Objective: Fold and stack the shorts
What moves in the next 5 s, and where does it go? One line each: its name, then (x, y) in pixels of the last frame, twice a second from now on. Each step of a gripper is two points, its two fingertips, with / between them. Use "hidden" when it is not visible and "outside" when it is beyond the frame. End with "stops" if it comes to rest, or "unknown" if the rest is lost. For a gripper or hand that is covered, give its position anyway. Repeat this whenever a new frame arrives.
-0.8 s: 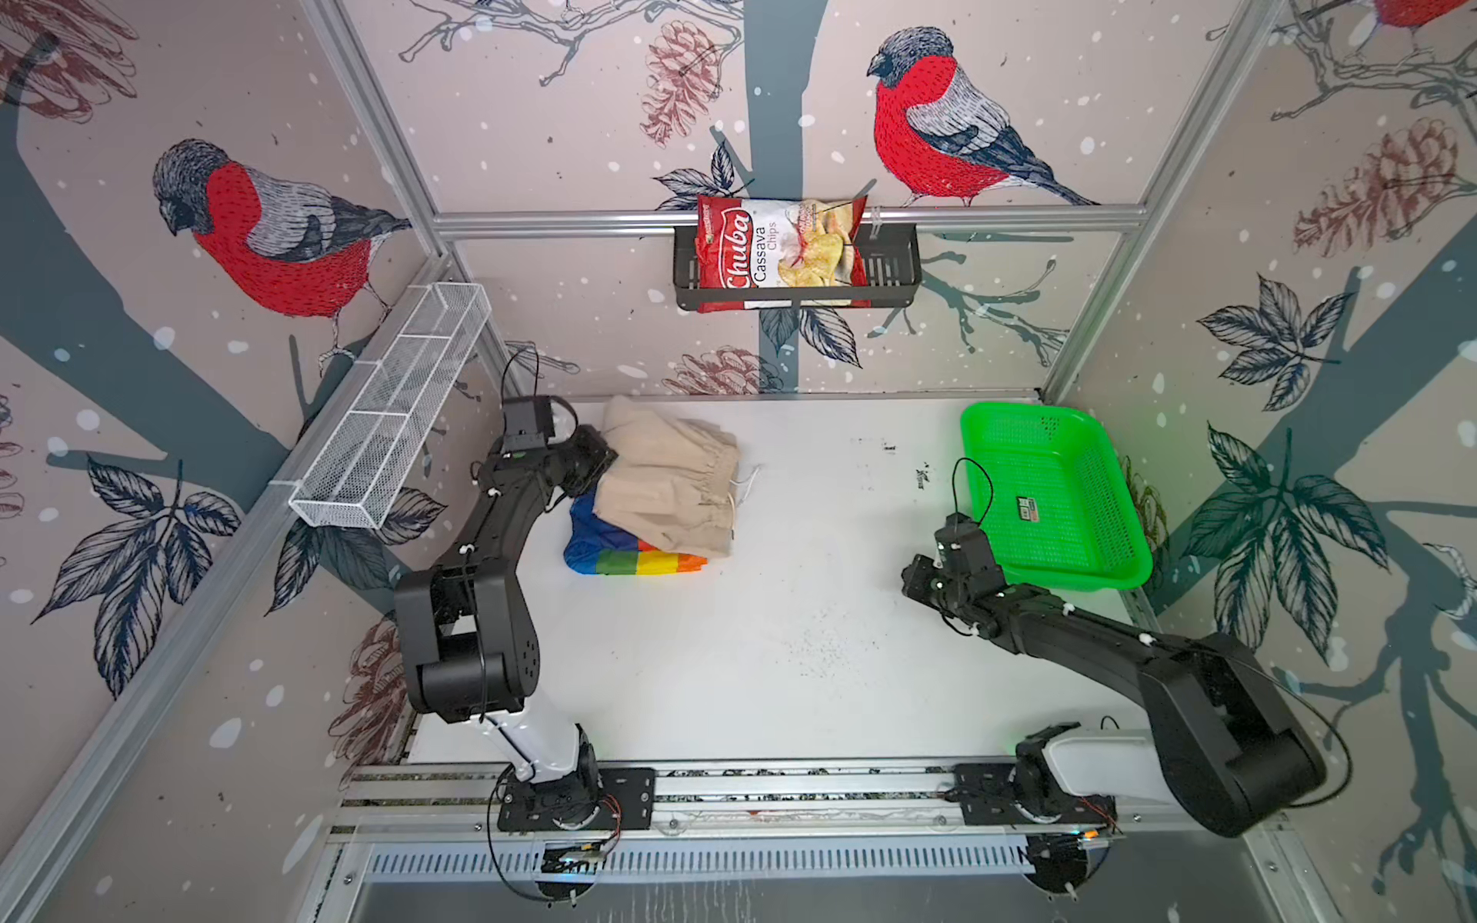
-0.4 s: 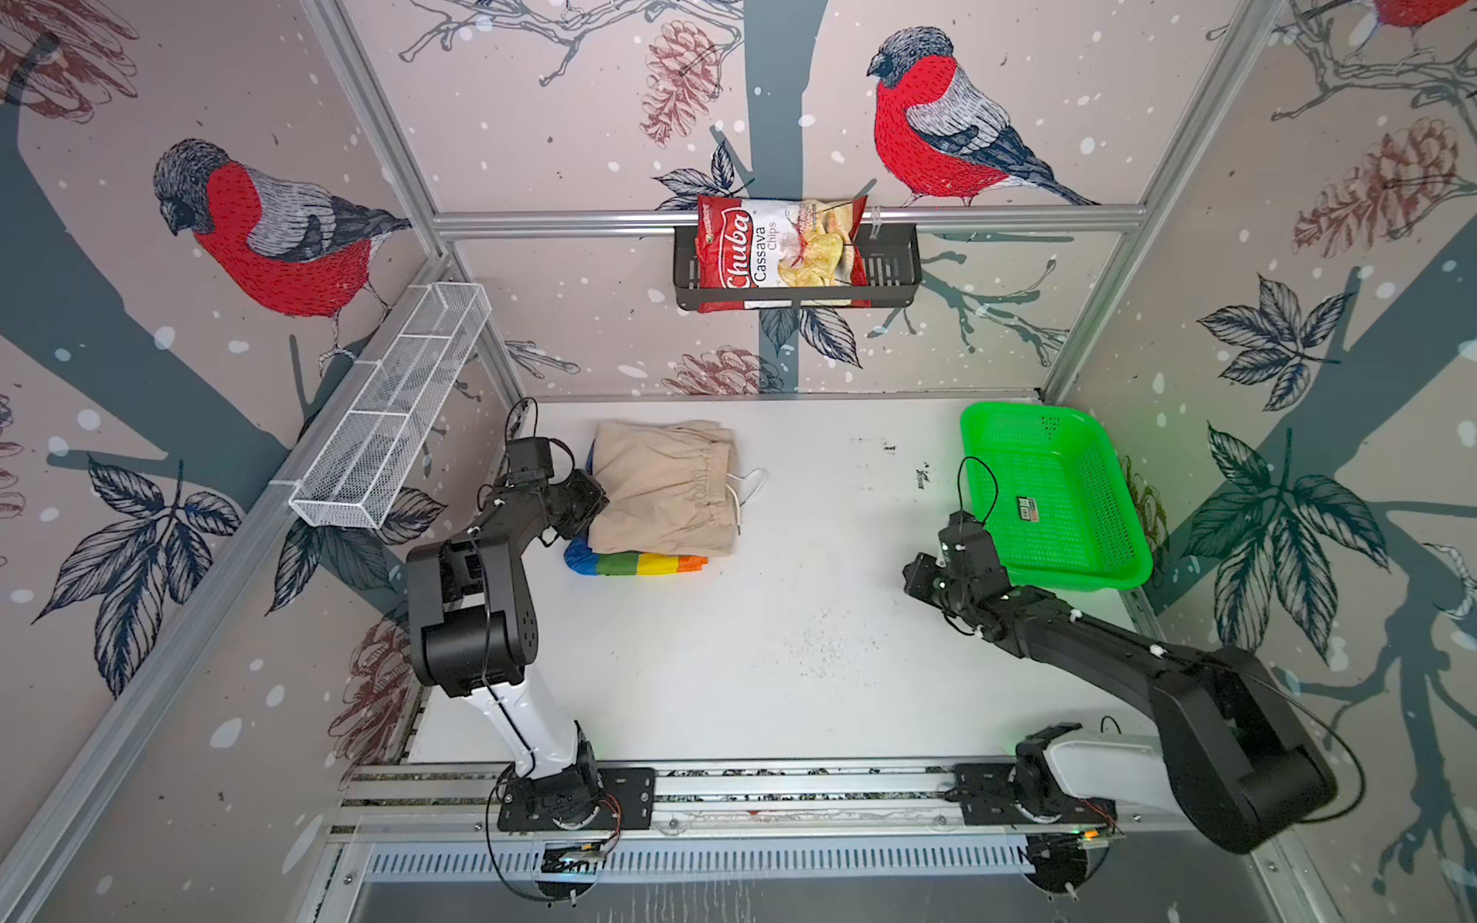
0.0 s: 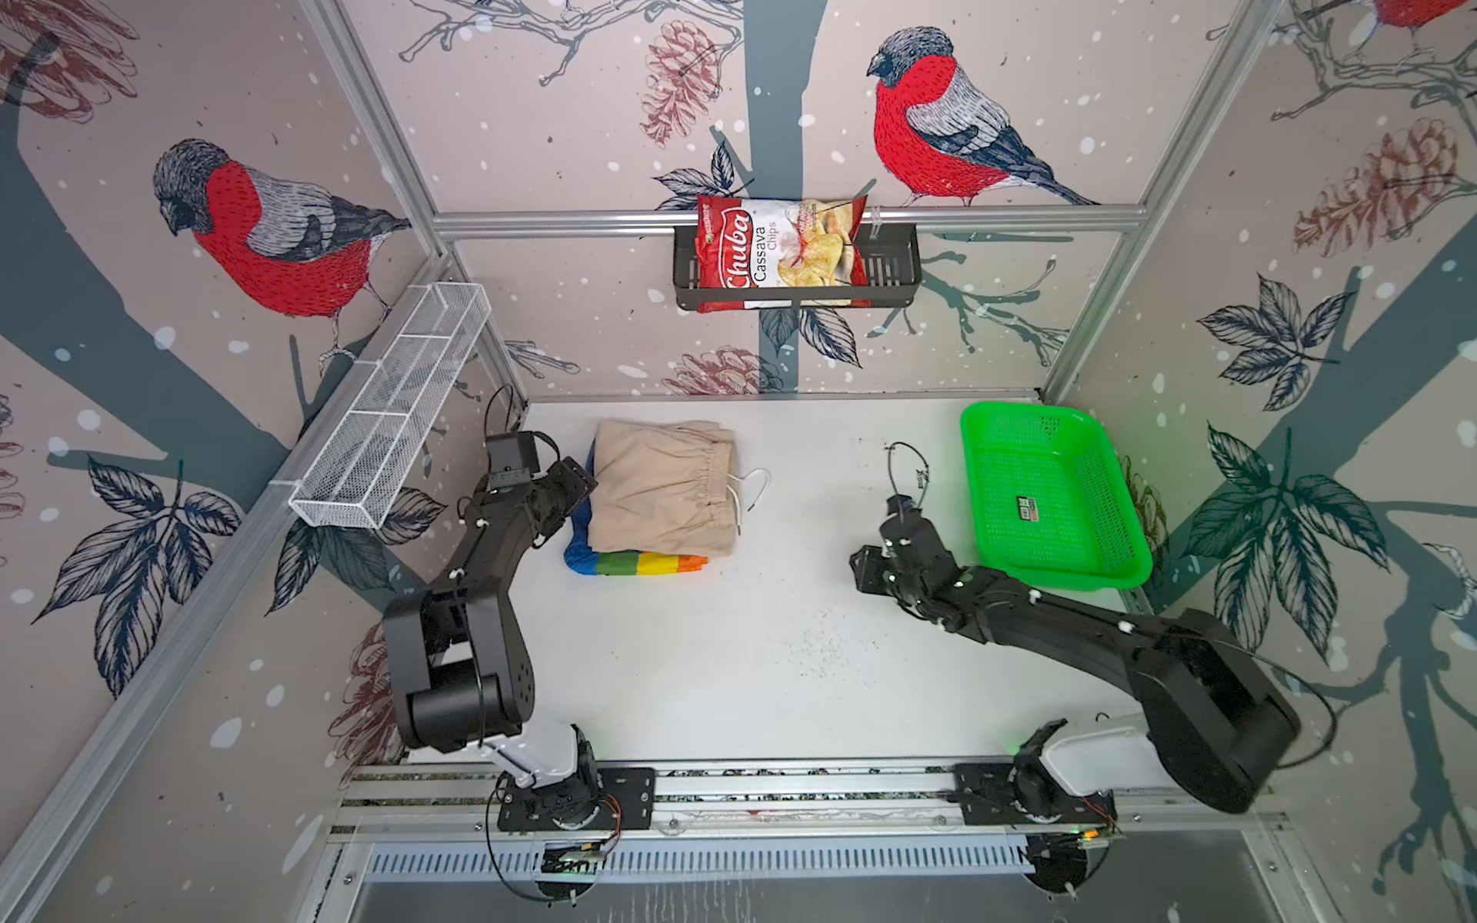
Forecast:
robot's left gripper: (566, 507)/(592, 478) (581, 581)/(610, 547) (600, 557)/(624, 527) (592, 547)/(618, 517) (584, 542)/(613, 509) (598, 539)/(620, 515) (624, 535)/(633, 524) (599, 547)/(611, 533) (537, 485)/(582, 451) (534, 520)/(583, 494) (529, 566)/(583, 540)
robot's right gripper: (853, 559)/(870, 562) (731, 555)/(749, 553) (707, 547)/(708, 547) (701, 512)/(702, 512) (713, 574)/(729, 576) (743, 544)/(756, 544) (703, 517)/(706, 517) (709, 521)/(716, 521) (842, 464)/(898, 462) (951, 519)/(1018, 522) (991, 533)/(1053, 553)

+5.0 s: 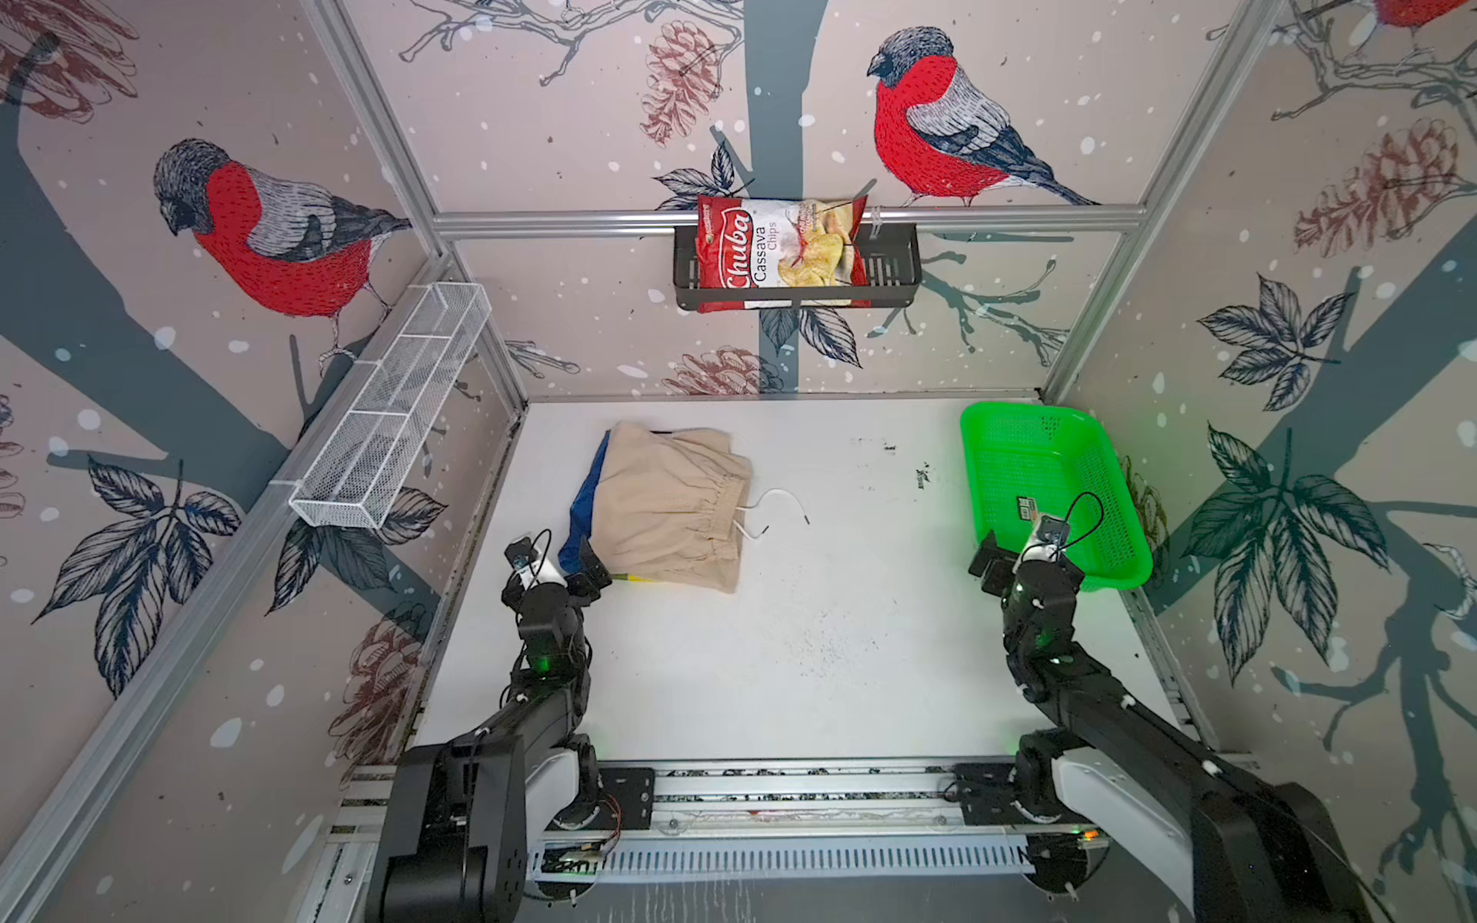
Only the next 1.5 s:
robot's left gripper: (529, 566)/(583, 540) (552, 545)/(607, 532) (565, 518)/(621, 513) (566, 519)/(621, 514)
robot's right gripper: (991, 533)/(1053, 553) (1000, 506)/(1058, 526) (981, 501)/(1037, 514) (969, 510)/(1024, 515)

